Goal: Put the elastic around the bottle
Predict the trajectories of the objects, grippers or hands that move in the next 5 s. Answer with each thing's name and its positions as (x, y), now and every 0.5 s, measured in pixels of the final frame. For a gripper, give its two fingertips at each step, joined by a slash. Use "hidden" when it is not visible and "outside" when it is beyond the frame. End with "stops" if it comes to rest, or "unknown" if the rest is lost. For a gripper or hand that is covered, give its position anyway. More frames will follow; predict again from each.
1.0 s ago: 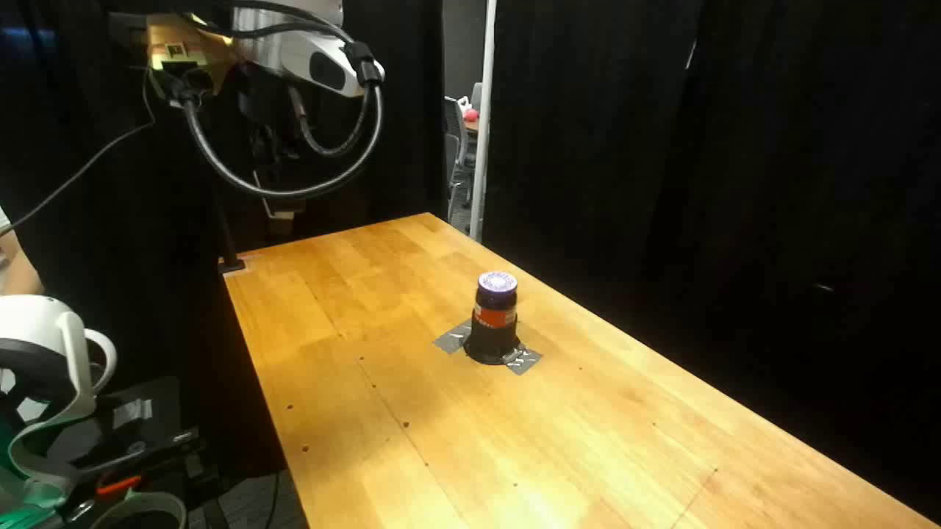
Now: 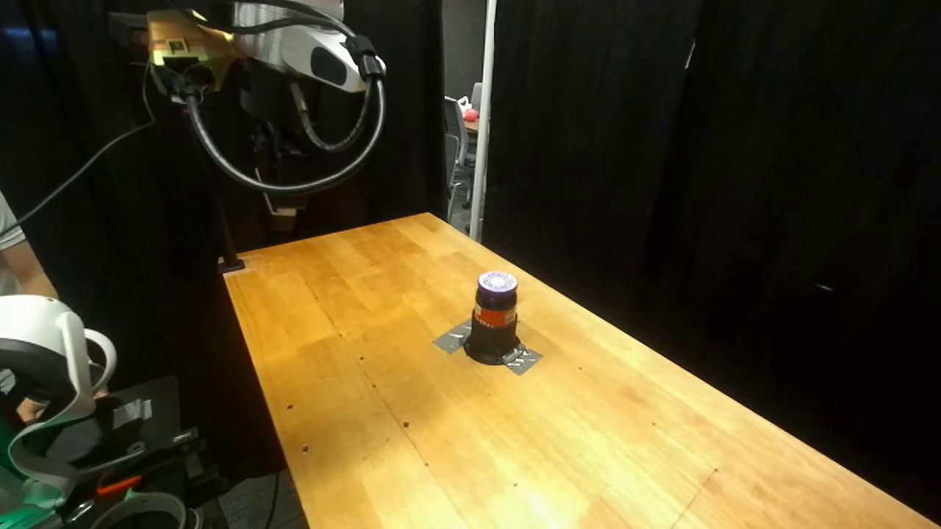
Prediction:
thin elastic band: (279, 207) (387, 216) (496, 225) (531, 267) (532, 288) (530, 285) (518, 283) (499, 282) (493, 287) (488, 292) (490, 297)
gripper: (284, 226)/(269, 186) (403, 215)/(380, 185) (509, 249)/(482, 224) (545, 284)/(519, 258) (545, 307)/(520, 279) (544, 305)/(521, 276) (526, 305)/(507, 276) (505, 307)/(489, 276) (504, 315)/(488, 283) (489, 315)/(472, 281) (474, 322)/(459, 288)

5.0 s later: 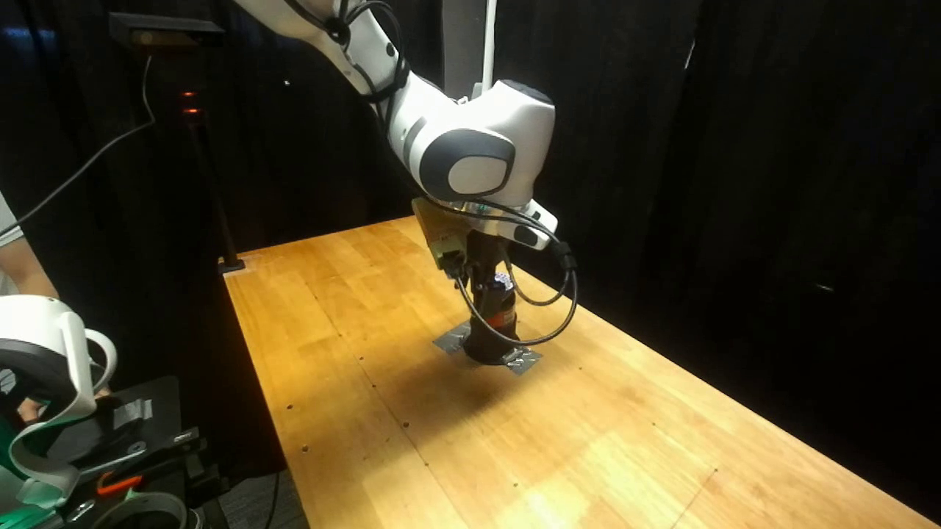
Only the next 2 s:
gripper: (474, 322)/(459, 288) (470, 325)/(464, 311) (465, 314)/(462, 309) (466, 298)/(464, 293) (475, 292)/(472, 288)

